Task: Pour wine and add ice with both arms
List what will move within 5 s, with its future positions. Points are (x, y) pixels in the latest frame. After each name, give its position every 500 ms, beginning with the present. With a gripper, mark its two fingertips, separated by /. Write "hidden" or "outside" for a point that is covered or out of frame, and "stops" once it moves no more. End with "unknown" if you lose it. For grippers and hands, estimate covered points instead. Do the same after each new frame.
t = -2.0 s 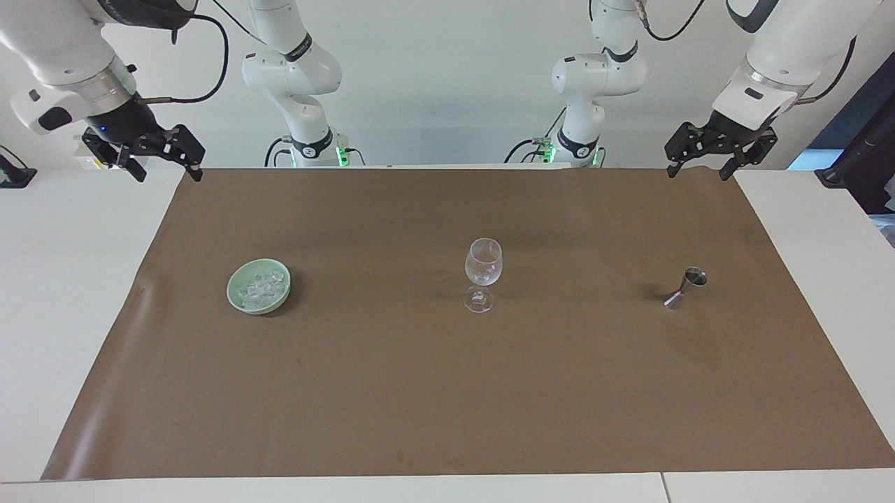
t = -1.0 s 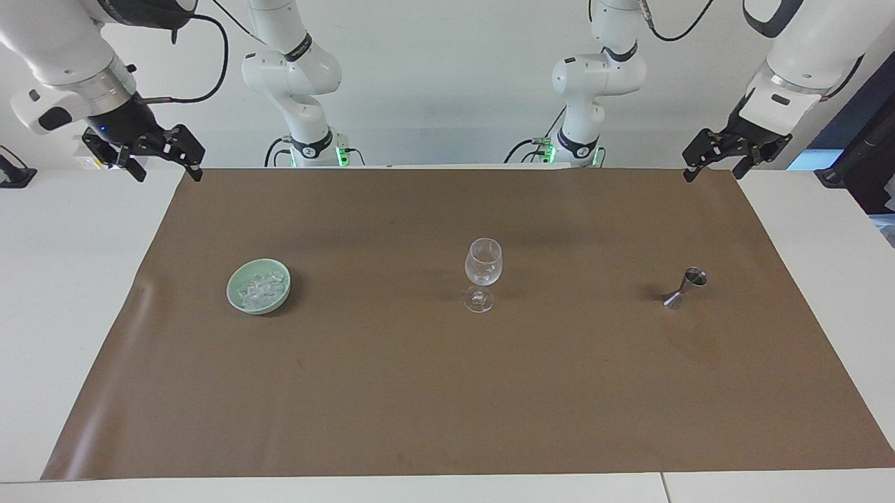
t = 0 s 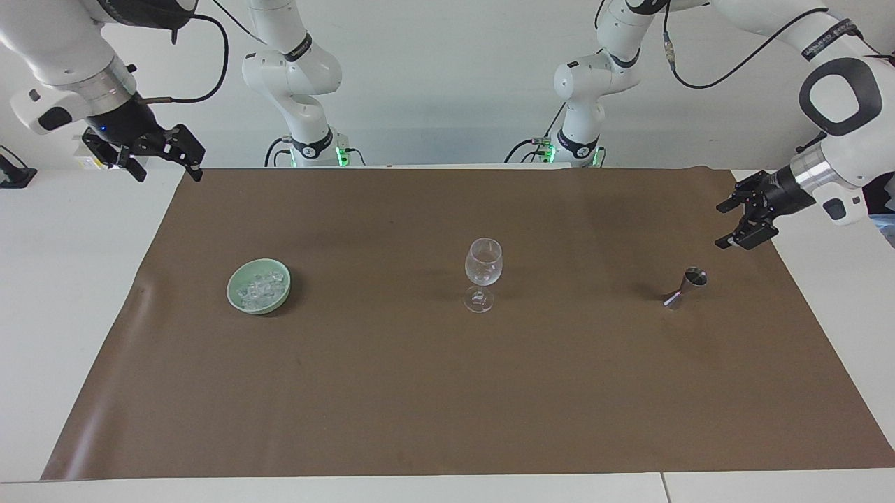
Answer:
metal jigger: (685, 288) (685, 288) (685, 288) (685, 288) (685, 288) (685, 288) (685, 288) (688, 290) (695, 282) (663, 259) (622, 249)
robot's left gripper: (722, 245)/(721, 212) (750, 270)/(731, 235) (740, 294)/(717, 262) (716, 296)/(688, 267) (705, 305)/(676, 276) (695, 301)/(676, 283) (695, 306)/(672, 284) (687, 300)/(680, 294) (696, 292)/(688, 286) (668, 269)/(660, 262) (620, 260)/(613, 253)

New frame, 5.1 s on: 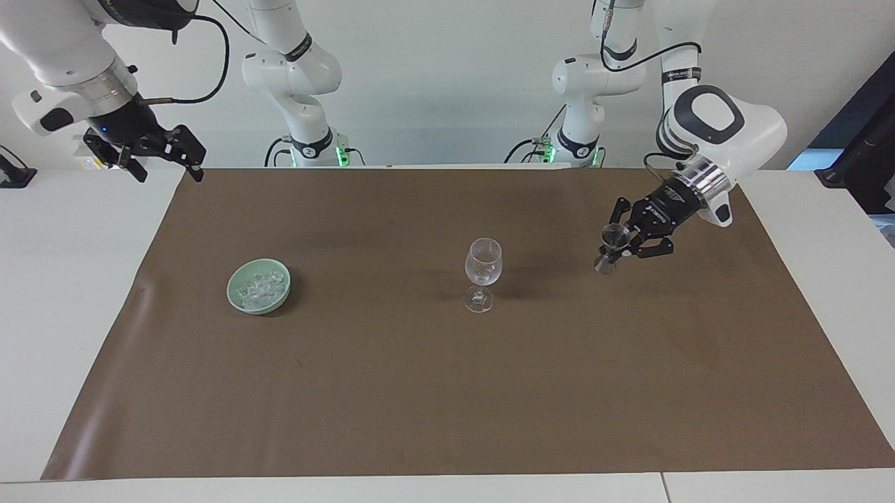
metal jigger: (611, 247) (568, 243) (541, 240) (530, 240) (519, 248) (516, 250) (516, 253) stops
robot's left gripper: (610, 260)/(602, 253) (572, 256)/(564, 249) (544, 252)/(538, 245) (531, 251)/(526, 244) (520, 260)/(517, 254) (517, 261)/(514, 255) (516, 263)/(515, 258) (517, 264)/(517, 259) (520, 265)/(522, 261) stops

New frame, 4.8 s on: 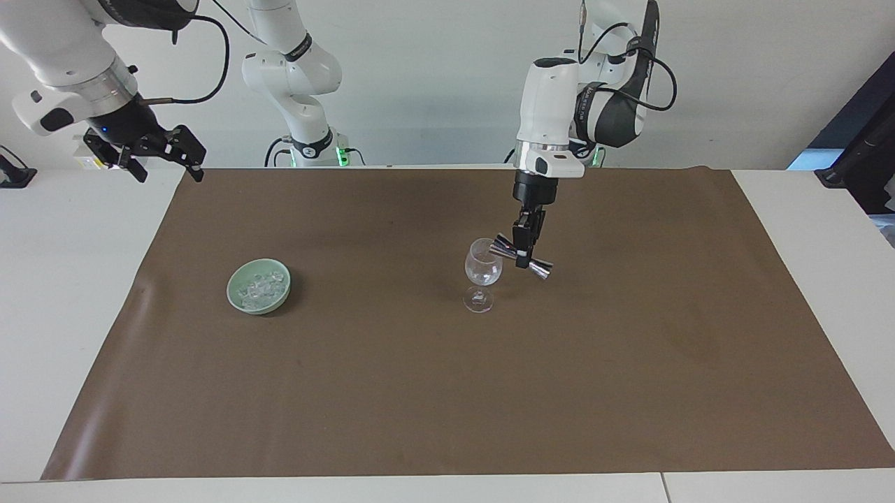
metal jigger: (522, 256) (522, 254) (522, 252) (523, 253) (536, 257) (572, 267) (632, 280) (682, 287) (707, 296) (698, 299) (698, 299)
robot's left gripper: (522, 266)/(525, 263) (524, 264)/(527, 260) (524, 260)/(528, 256) (524, 262)/(526, 257) (537, 266)/(535, 260) (576, 278)/(571, 272) (635, 292)/(629, 285) (687, 299)/(679, 292) (708, 308)/(699, 302) (699, 310)/(690, 304) (698, 310)/(689, 305)
robot's right gripper: (145, 178)/(198, 177) (145, 178)/(198, 177) (146, 178)/(199, 178) (148, 179)/(200, 179) (152, 180)/(204, 180) (199, 211)/(249, 206) (219, 247)/(265, 232) (235, 281)/(274, 263) (241, 291)/(274, 276) (244, 295)/(271, 283) (251, 293)/(268, 285)

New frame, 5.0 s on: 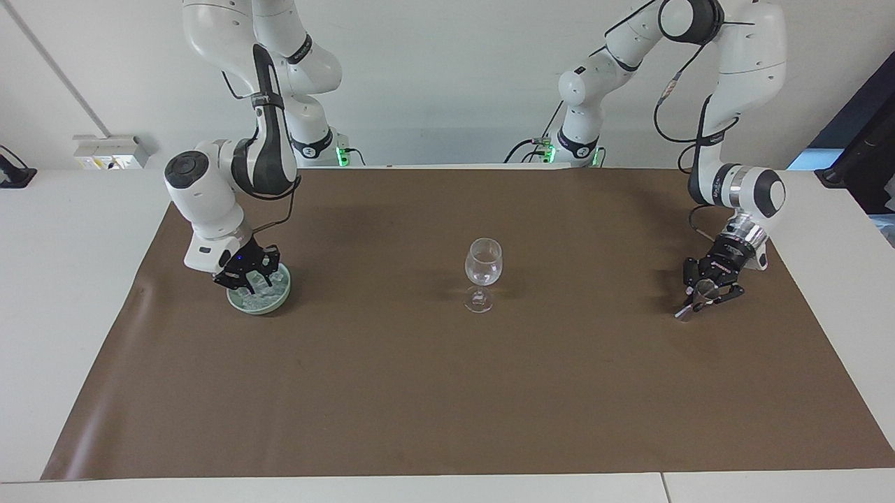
clear ice cube: (263, 289) (264, 288) (277, 276) (318, 249) (415, 221) (476, 234) (488, 246) (487, 252) (485, 266) stops
robot's left gripper: (698, 310)/(689, 305) (720, 313)/(685, 292) (736, 293)/(699, 272) (758, 276)/(730, 251) (742, 282)/(738, 257) (696, 254)/(726, 240) (689, 218)/(735, 211) (678, 184)/(724, 182) stops
robot's right gripper: (251, 293)/(268, 285) (258, 290)/(267, 286) (266, 279)/(275, 274) (309, 250)/(319, 247) (408, 219)/(420, 217) (477, 232)/(488, 231) (483, 248)/(493, 247) (482, 248)/(493, 247) (478, 248)/(496, 247) (473, 248)/(494, 247) (412, 242)/(445, 242)

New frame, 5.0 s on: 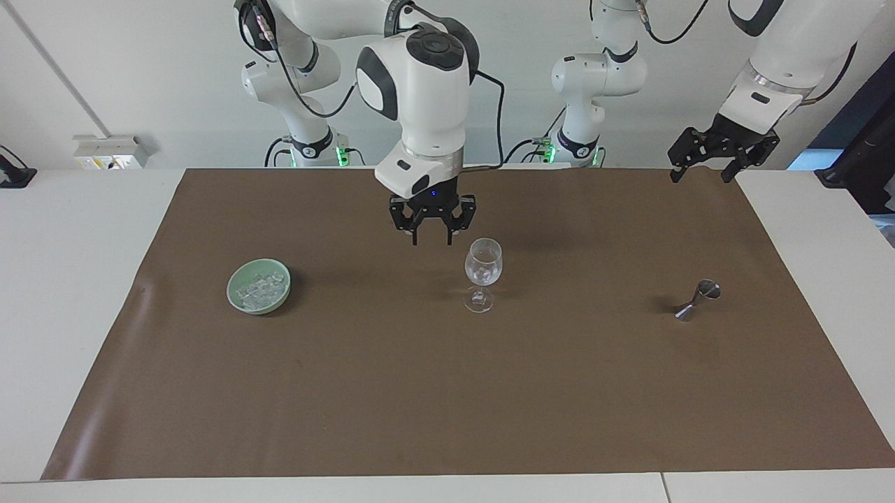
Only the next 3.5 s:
robot's right gripper: (412, 242)/(445, 242) (313, 216)/(367, 217) (196, 184)/(255, 185) (161, 164)/(220, 163) (176, 175)/(230, 173) (168, 180)/(221, 179) (172, 188)/(224, 186) (179, 188)/(231, 186)

